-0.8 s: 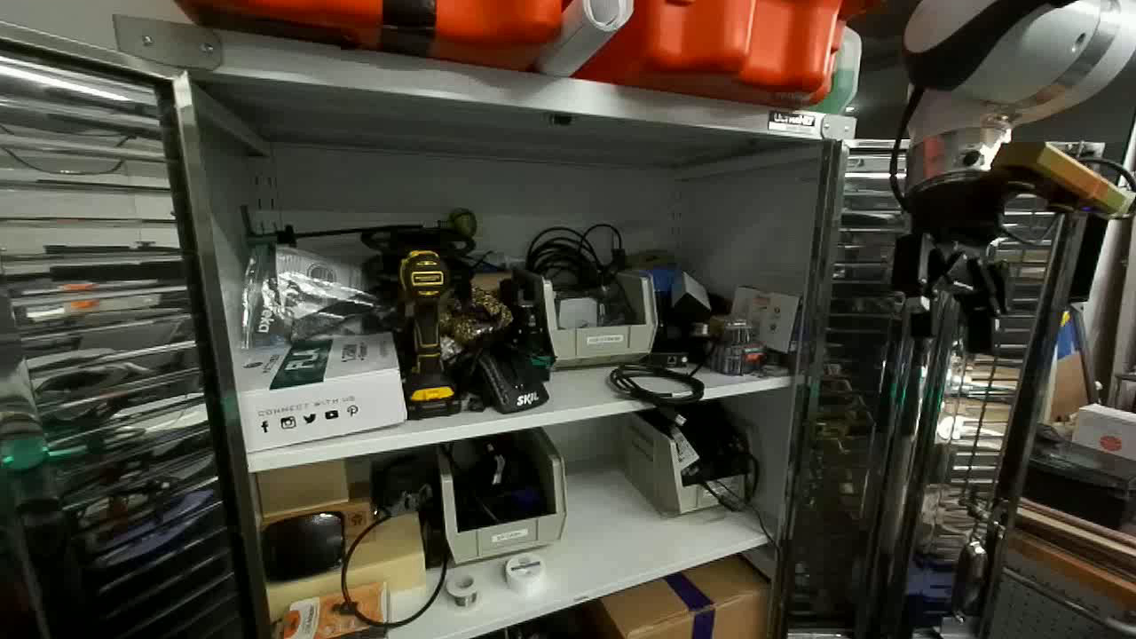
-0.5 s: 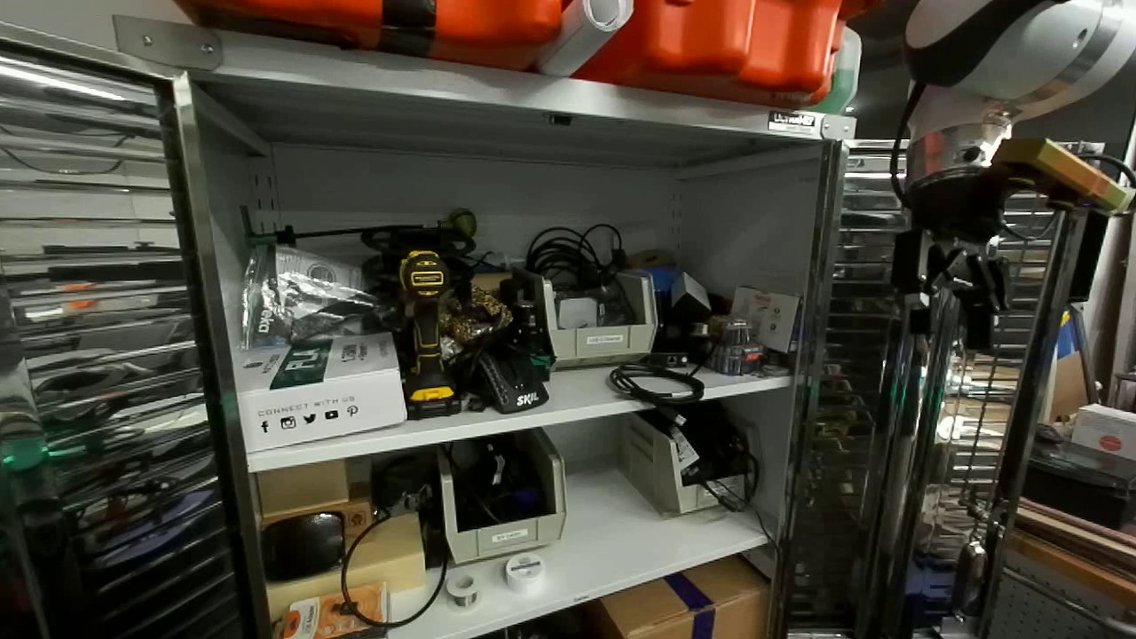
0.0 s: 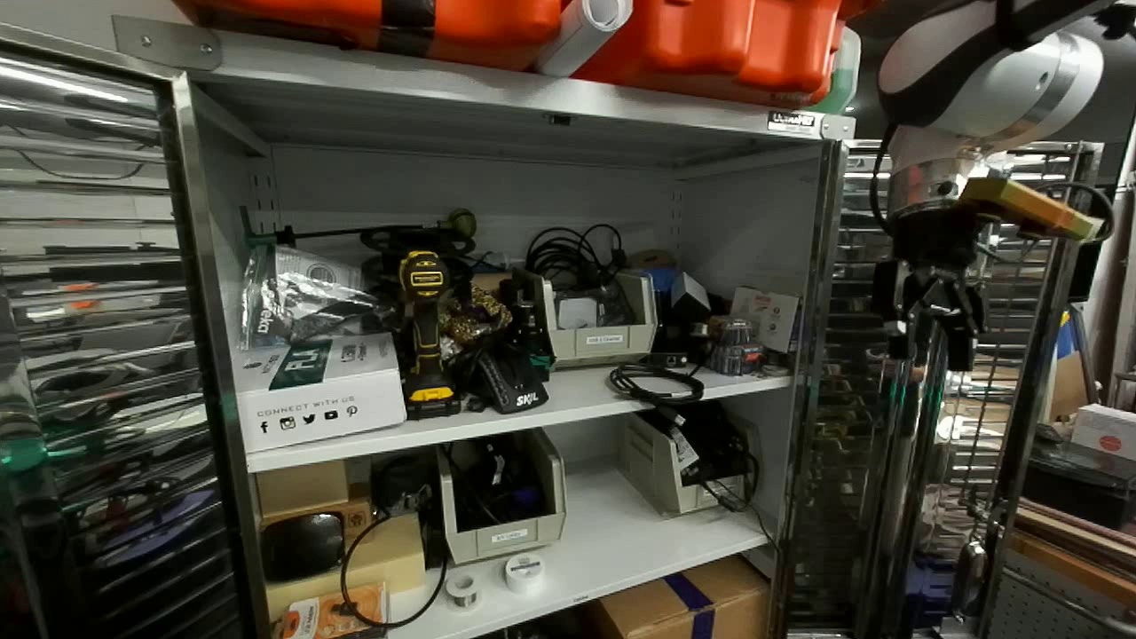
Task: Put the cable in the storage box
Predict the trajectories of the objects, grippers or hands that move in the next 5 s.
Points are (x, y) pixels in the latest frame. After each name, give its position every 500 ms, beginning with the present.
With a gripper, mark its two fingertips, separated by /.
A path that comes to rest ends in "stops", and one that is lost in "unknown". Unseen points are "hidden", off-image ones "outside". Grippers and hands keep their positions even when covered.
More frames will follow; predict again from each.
coiled black cable: (655, 383) (655, 383) (655, 383) (655, 383) (653, 383) (650, 382) (647, 382) (649, 380) (653, 354) (631, 313) (609, 291)
gripper: (961, 372)/(907, 362) (859, 396)/(806, 388) (790, 384)/(737, 371) (762, 390)/(710, 375) (733, 395)/(682, 379) (714, 395)/(665, 380) (693, 399)/(672, 394) (697, 391)/(690, 389) (712, 364)/(706, 362) (678, 324)/(672, 321) (652, 299)/(646, 297)

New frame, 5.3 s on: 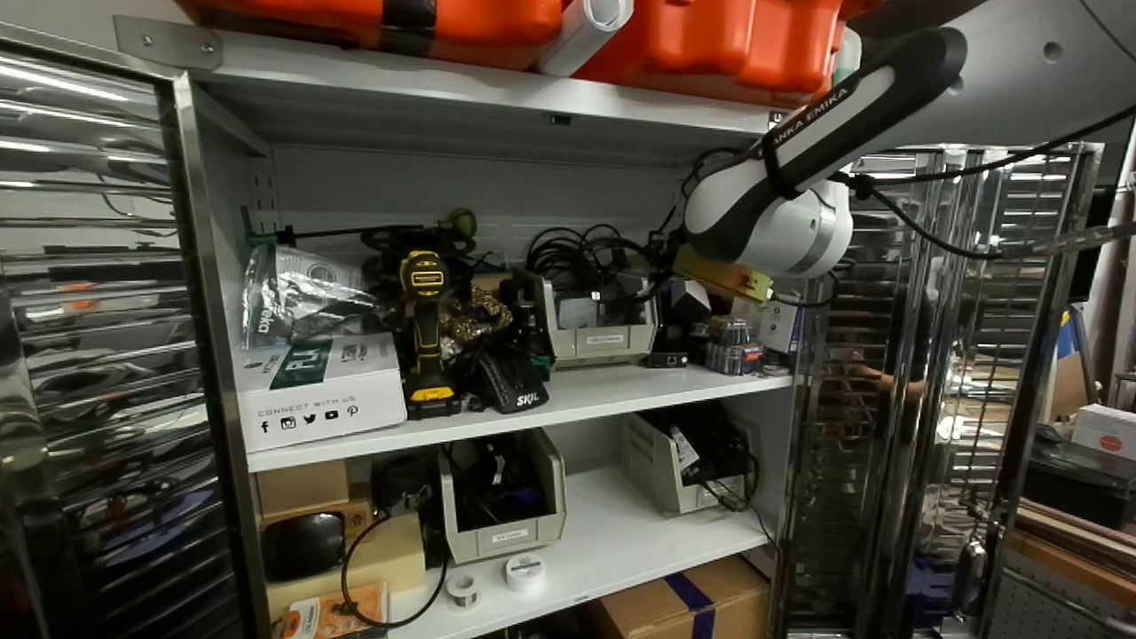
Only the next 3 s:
gripper: (658, 280)/(652, 278) (643, 270)/(638, 268) (620, 264)/(614, 262) (627, 273)/(597, 263) (623, 292)/(581, 275) (708, 346)/(655, 330) (890, 327)/(823, 315)

